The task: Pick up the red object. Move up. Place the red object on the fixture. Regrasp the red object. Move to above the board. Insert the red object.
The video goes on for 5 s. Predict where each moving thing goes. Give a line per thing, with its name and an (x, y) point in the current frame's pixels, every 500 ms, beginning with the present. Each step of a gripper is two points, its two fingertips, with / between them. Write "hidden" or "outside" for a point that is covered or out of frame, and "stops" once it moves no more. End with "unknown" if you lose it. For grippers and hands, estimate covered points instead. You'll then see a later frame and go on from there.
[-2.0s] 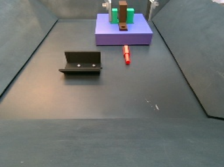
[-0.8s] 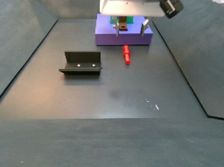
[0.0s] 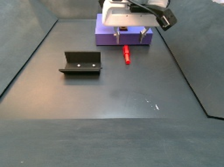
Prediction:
red peg: (127, 54) (127, 54) (127, 54) (127, 54) (127, 54) (127, 54) (127, 54) (127, 54) (128, 54) (128, 55) (127, 50)
gripper: (117, 42)/(138, 42) (116, 44)/(136, 44) (114, 47)/(134, 47) (114, 49)/(134, 48) (114, 49)/(134, 48) (114, 49)/(134, 48) (115, 50)/(135, 49) (121, 50)/(130, 50) (120, 49)/(129, 49) stops

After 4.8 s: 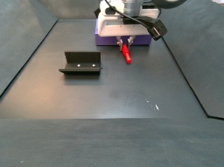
red peg: (126, 54) (127, 43) (119, 41) (111, 38) (101, 37) (91, 41) (88, 42) (88, 44) (87, 47) (85, 50) (84, 53)
gripper: (119, 49)/(128, 48) (119, 41)/(128, 41) (119, 37)/(128, 37) (106, 33)/(117, 33) (92, 28)/(104, 28) (82, 30)/(95, 30) (80, 31)/(93, 31) (82, 31)/(94, 32) (81, 37)/(93, 38) (79, 41)/(90, 41) (79, 43)/(89, 43)

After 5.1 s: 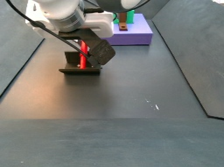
gripper: (78, 44)/(89, 44) (77, 44)/(87, 44) (72, 44)/(91, 44) (64, 36)/(89, 38) (61, 19)/(88, 19) (63, 17)/(89, 14) (59, 15)/(86, 13) (58, 14)/(85, 12) (58, 13)/(85, 12) (61, 26)/(87, 27) (65, 32)/(91, 33)

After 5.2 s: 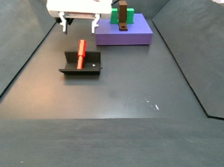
red peg: (82, 54) (82, 54) (82, 54) (82, 54) (82, 54) (82, 54) (79, 54) (79, 54) (79, 54) (77, 38) hidden
gripper: (65, 33)/(91, 34) (67, 43)/(92, 43) (64, 48)/(89, 49) (64, 49)/(89, 51) (66, 50)/(91, 51) (66, 51)/(91, 52) (73, 51)/(84, 52) (73, 51)/(84, 52) (73, 50)/(84, 51) (71, 42)/(83, 43) outside

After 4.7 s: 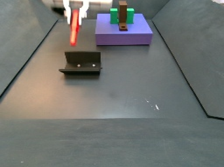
red peg: (75, 27) hidden hidden hidden hidden hidden hidden (122, 1) (122, 5) (122, 10) (124, 12)
gripper: (68, 25)/(81, 26) outside outside outside outside outside outside outside outside (116, 7)/(126, 8) (118, 11)/(127, 12)

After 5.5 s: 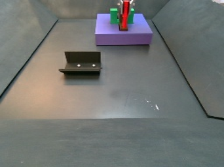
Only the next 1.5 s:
red peg: (126, 15) (125, 17) (124, 19) (124, 21)
gripper: (120, 12)/(129, 13) (119, 16)/(129, 16) (119, 20)/(128, 20) (117, 22)/(126, 23)

